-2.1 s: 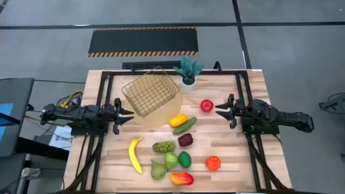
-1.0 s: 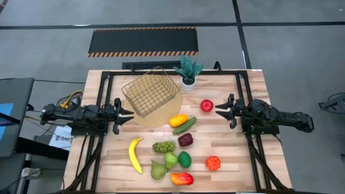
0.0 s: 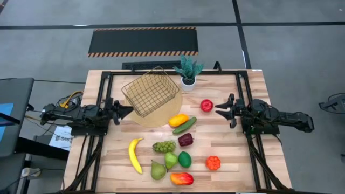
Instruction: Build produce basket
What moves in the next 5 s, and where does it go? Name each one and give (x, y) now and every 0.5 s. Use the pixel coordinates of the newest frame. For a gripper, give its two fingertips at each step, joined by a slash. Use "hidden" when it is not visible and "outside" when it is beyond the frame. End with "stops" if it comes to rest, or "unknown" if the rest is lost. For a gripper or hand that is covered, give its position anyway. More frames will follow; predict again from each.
robot's left gripper: (134, 108)/(134, 109) (131, 101)/(131, 102) (131, 97)/(125, 102) (159, 136)/(158, 145) (145, 175)/(146, 185) (153, 178)/(157, 187) (147, 181)/(151, 190) (160, 158)/(160, 172) (162, 157)/(160, 174) (163, 165)/(160, 181) (162, 165)/(160, 181)

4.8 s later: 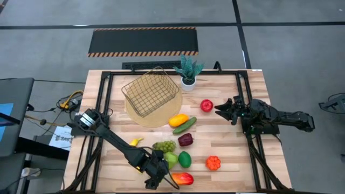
olive green pear: hidden hidden hidden (168, 161) (164, 113) hidden (158, 92) (163, 92) (165, 93) stops
robot's left gripper: (163, 165)/(161, 181) (160, 163)/(158, 179) (157, 164)/(155, 177) (159, 156)/(159, 170) (158, 103)/(167, 113) (153, 80)/(164, 86) (156, 86)/(167, 86) (159, 87)/(169, 83) (160, 90)/(170, 86) stops

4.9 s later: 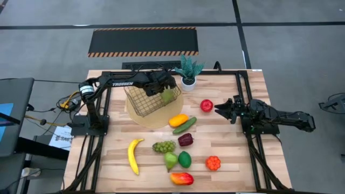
red pomegranate: (206, 106) (206, 106) (206, 106) (206, 106) (206, 106) (206, 106) (206, 107) (206, 106) (201, 101) (174, 88) (160, 82)
robot's left gripper: (161, 91)/(172, 87) (164, 94)/(173, 100) (184, 97)/(190, 109) (198, 92)/(202, 105) (206, 94)/(208, 107) (210, 97)/(211, 110) (206, 101)/(207, 113) (205, 101)/(208, 111) (200, 96)/(204, 106) (165, 81)/(170, 92) (153, 79)/(160, 89)
robot's right gripper: (216, 110)/(215, 107) (216, 110)/(215, 107) (216, 110)/(215, 107) (222, 102)/(220, 99) (225, 98)/(225, 94) (225, 99)/(225, 95) (225, 99)/(225, 95) (224, 100)/(225, 96) (224, 101)/(224, 97) (224, 99)/(225, 96) (224, 97)/(225, 94)

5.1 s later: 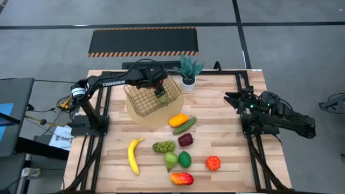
light green pear: (170, 161) (170, 161) (170, 161) (170, 161) (170, 161) (170, 161) (170, 161) (170, 161) (169, 156) (165, 135) (160, 114)
robot's left gripper: (153, 77)/(160, 87) (154, 77)/(161, 86) (154, 77)/(162, 87) (162, 85)/(167, 96) (161, 125)/(162, 141) (173, 139)/(170, 156) (178, 149)/(174, 166) (177, 150)/(174, 166) (174, 152)/(173, 165) (170, 148)/(170, 157) (166, 113)/(170, 121)

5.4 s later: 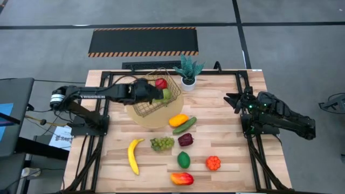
light green pear: (156, 97) (150, 94) (150, 93) (153, 93) stops
robot's left gripper: (151, 93)/(159, 92) (142, 93)/(149, 88) (140, 91)/(146, 86) (140, 91)/(148, 85) (152, 88)/(161, 85) (164, 97)/(172, 102) (177, 126)/(180, 138) (190, 147)/(189, 161) (195, 162)/(192, 175) (195, 174)/(193, 188) (188, 173)/(188, 187)

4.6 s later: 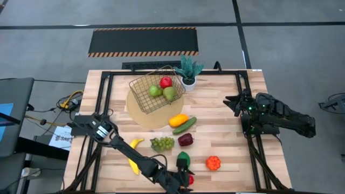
red-orange mango: (182, 179) (181, 181) (179, 178) (177, 167) (167, 115) (162, 93) (157, 91) (156, 97) (156, 98) (156, 102) (156, 103)
robot's left gripper: (195, 175)/(194, 189) (187, 173)/(186, 187) (184, 175)/(185, 186) (180, 157)/(182, 168) (165, 108)/(172, 116) (161, 86)/(166, 94) (157, 85)/(162, 93) (159, 93)/(162, 101) (158, 92)/(163, 101) (162, 85)/(167, 96) (177, 97)/(181, 108)

